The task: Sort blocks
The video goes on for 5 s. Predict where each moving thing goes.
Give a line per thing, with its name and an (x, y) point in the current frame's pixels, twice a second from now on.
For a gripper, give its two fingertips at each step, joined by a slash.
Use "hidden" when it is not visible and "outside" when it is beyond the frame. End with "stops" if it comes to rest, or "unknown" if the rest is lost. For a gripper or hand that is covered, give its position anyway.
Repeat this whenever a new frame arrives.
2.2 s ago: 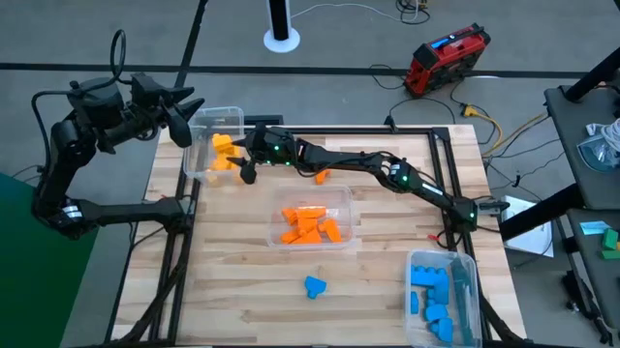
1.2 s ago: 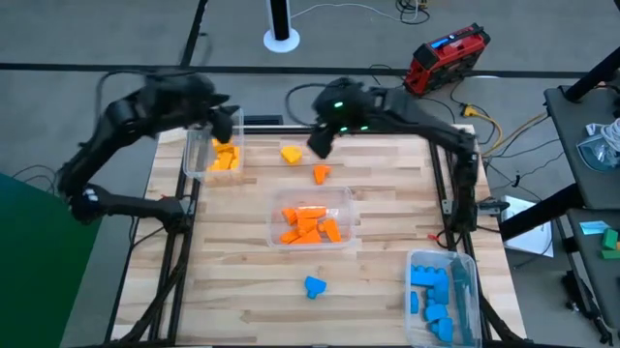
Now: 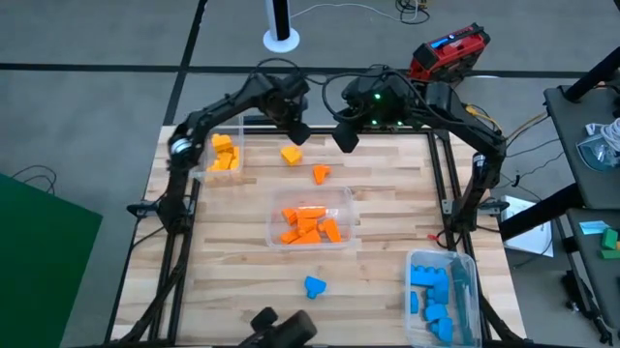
left gripper: (285, 125)/(302, 124) (300, 139)/(319, 138) (308, 154)/(326, 153) (310, 163)/(329, 161) (311, 167)/(330, 165) (310, 170)/(329, 168) stops

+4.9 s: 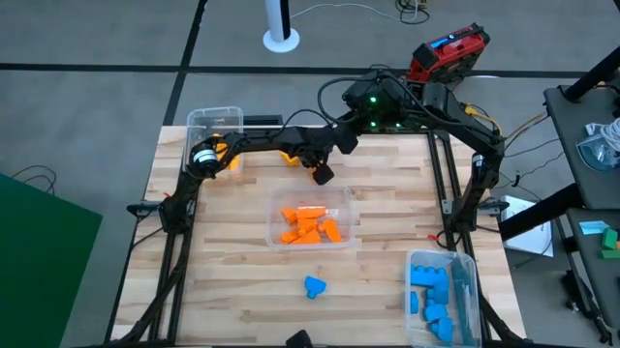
orange block: (318, 171) (317, 171) (317, 171) (317, 171) (316, 170) hidden (320, 154) (305, 170) (299, 199) (301, 208) (304, 214)
left gripper: (309, 169)/(325, 170) (308, 169)/(325, 170) (308, 169)/(325, 170) (307, 169)/(324, 171) (307, 169)/(323, 171) (310, 167)/(323, 167) (313, 153)/(325, 148) (298, 170)/(309, 162) (292, 200)/(301, 190) (293, 208)/(302, 196) (290, 211)/(298, 196)
right gripper: (355, 131)/(362, 117) (355, 131)/(362, 117) (355, 131)/(362, 117) (355, 131)/(362, 117) (355, 131)/(362, 117) (355, 131)/(362, 117) (355, 132)/(363, 117) (355, 133)/(363, 118) (354, 134)/(361, 120) (352, 136)/(359, 121) (349, 147)/(355, 132)

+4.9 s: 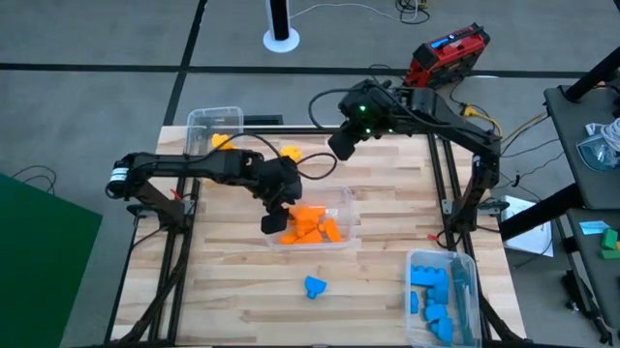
blue block: (315, 286) (315, 286) (315, 286) (315, 286) (315, 286) (315, 286) hidden hidden (284, 279) stops
left gripper: (294, 214)/(302, 200) (276, 200)/(279, 182) (281, 198)/(283, 182) (288, 189)/(288, 172) (273, 181)/(273, 163) (252, 181)/(253, 162) (244, 182)/(245, 165) (245, 184)/(246, 166) (248, 184)/(249, 168) (247, 189)/(248, 173) (241, 208)/(244, 192)
right gripper: (350, 137)/(357, 123) (346, 186)/(347, 168) (359, 247)/(360, 230) (338, 292)/(338, 273) (315, 298)/(317, 277) (306, 295)/(309, 274) (300, 292)/(303, 274) (299, 291)/(301, 276) (299, 293)/(300, 278) (289, 292)/(291, 276) (289, 293)/(292, 278)

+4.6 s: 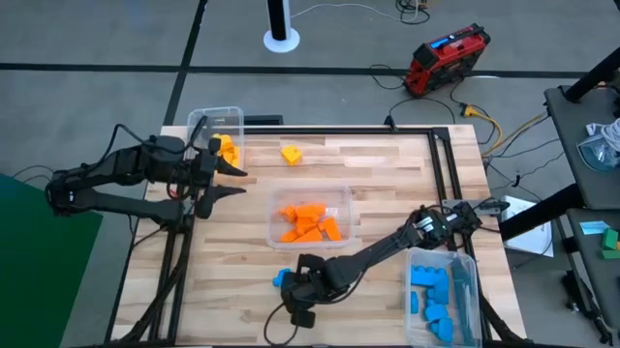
left gripper: (246, 190)/(248, 174) (240, 212)/(243, 197) (235, 241)/(240, 227) (243, 288)/(246, 275) (262, 284)/(265, 278) (274, 284)/(276, 279) (278, 284)/(280, 279) stops
right gripper: (287, 292)/(289, 276) (290, 293)/(292, 278) (295, 298)/(299, 284) (305, 315)/(311, 298) (303, 312)/(310, 296) (302, 309)/(308, 293) (294, 297)/(302, 280) (288, 292)/(303, 279) (286, 285)/(302, 275) (285, 280)/(300, 274) (286, 278)/(299, 274)

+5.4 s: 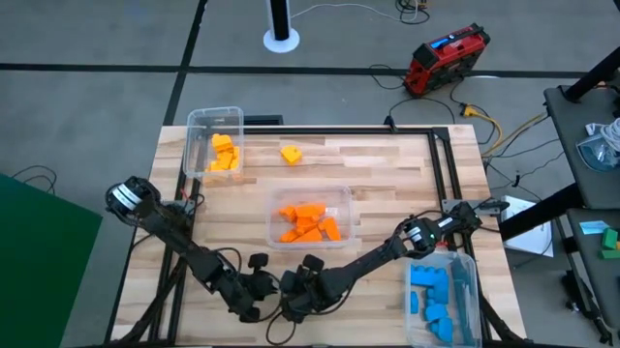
blue block: hidden hidden (395, 292) (406, 306) (416, 319) stops
left gripper: (276, 287)/(278, 282) (265, 289)/(267, 285) (260, 281)/(262, 277) (263, 267)/(264, 263) (266, 252)/(267, 248) (268, 219)/(268, 215) (266, 169)/(265, 165) (260, 142)/(263, 138) (259, 122)/(266, 117) (276, 126)/(289, 124) (282, 135)/(300, 135)
right gripper: (287, 278)/(298, 275) (291, 290)/(303, 286) (390, 299)/(401, 288) (405, 308)/(416, 294) (419, 318)/(432, 300) (382, 242)/(392, 225) (347, 158)/(354, 141) (343, 132)/(353, 118) (341, 111)/(353, 99) (347, 110)/(359, 99) (349, 111)/(362, 99)

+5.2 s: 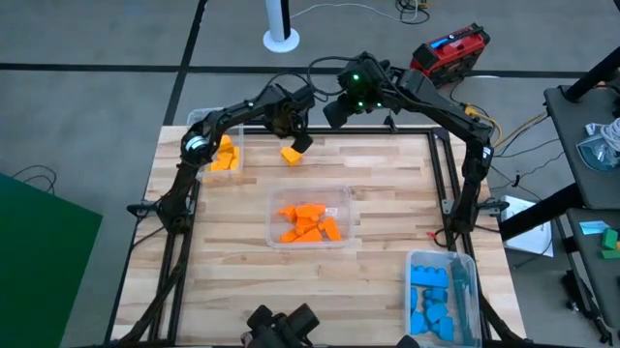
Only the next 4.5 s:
yellow block: (291, 155) (291, 155) (291, 155) (291, 155) (286, 153) (260, 138) (236, 129) (219, 140) (215, 148) (218, 150)
left gripper: (282, 140)/(301, 140) (282, 146)/(301, 146) (282, 151)/(300, 151) (283, 153)/(300, 153) (280, 151)/(293, 151) (253, 136)/(267, 136) (229, 127)/(243, 126) (212, 138)/(226, 137) (203, 143)/(222, 142) (201, 145)/(222, 144)

